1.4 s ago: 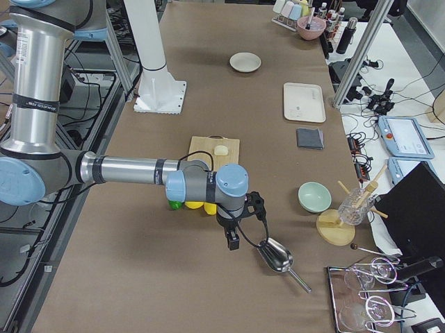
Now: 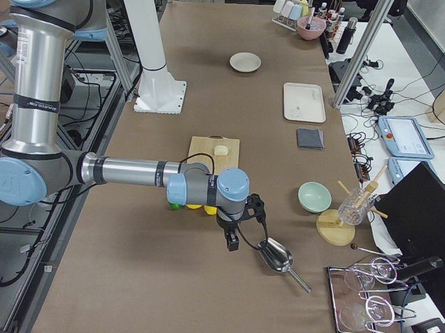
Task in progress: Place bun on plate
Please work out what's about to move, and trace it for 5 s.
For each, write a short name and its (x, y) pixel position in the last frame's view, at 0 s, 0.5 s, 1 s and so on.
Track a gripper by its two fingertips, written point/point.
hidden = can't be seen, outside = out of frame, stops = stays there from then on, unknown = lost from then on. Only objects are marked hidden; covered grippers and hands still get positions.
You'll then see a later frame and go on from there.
cream round plate: (245, 62) (245, 62) (245, 62) (245, 62) (245, 62) (245, 62) (245, 62) (245, 62) (245, 62) (248, 61) (243, 74)
robot's left gripper: outside outside/(237, 0) outside/(236, 3) (242, 12)/(238, 16) (241, 32)/(239, 38) (241, 43)/(240, 49) (242, 49)/(241, 54) (243, 52)/(242, 56) (243, 56)/(243, 57) (244, 54)/(244, 55) (238, 71)/(238, 71)
robot's right gripper: (224, 222)/(230, 246) (224, 221)/(231, 245) (224, 221)/(231, 245) (223, 221)/(229, 245) (222, 222)/(228, 246) (222, 223)/(227, 247) (221, 223)/(227, 247) (222, 223)/(227, 247) (222, 222)/(228, 246) (234, 197)/(239, 219) (238, 154)/(241, 174)

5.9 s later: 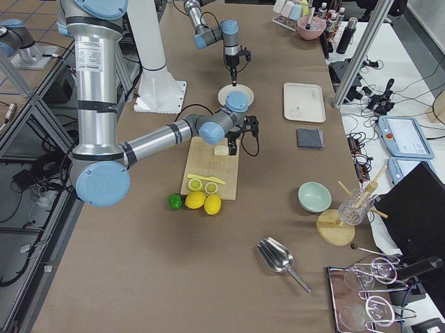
pale bun: (221, 151) (221, 151) (221, 151) (223, 147) (228, 134) (234, 121) (235, 113) (236, 105) (236, 101) stops
robot's left gripper: (232, 88)/(232, 88) (233, 90)/(233, 90) (232, 87)/(233, 92) (233, 85)/(234, 91) (233, 84)/(234, 90) (236, 72)/(238, 78) (240, 56)/(241, 61) (241, 49)/(241, 54) (241, 48)/(242, 54) (242, 46)/(243, 52) (243, 27)/(243, 33)
robot's right gripper: (228, 137)/(231, 154) (227, 135)/(229, 151) (223, 141)/(225, 155) (219, 148)/(221, 157) (221, 147)/(222, 149) (232, 118)/(233, 119) (236, 95)/(236, 97) (236, 97)/(236, 99) (235, 101)/(235, 105) (234, 92)/(236, 104) (252, 99)/(255, 113)

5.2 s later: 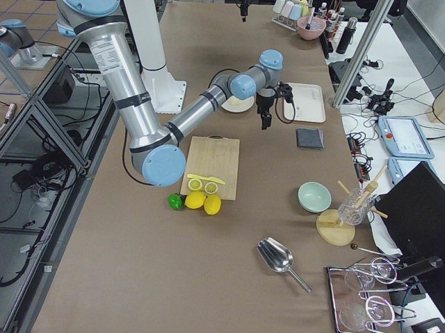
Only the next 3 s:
robot's left gripper: (243, 17)/(241, 23) outside/(240, 5) outside/(239, 3) stops
robot's right gripper: (259, 116)/(264, 131) (256, 181)/(267, 200) (241, 215)/(251, 238) (235, 220)/(244, 244) (233, 222)/(242, 245) (231, 223)/(240, 246) (230, 223)/(238, 247)

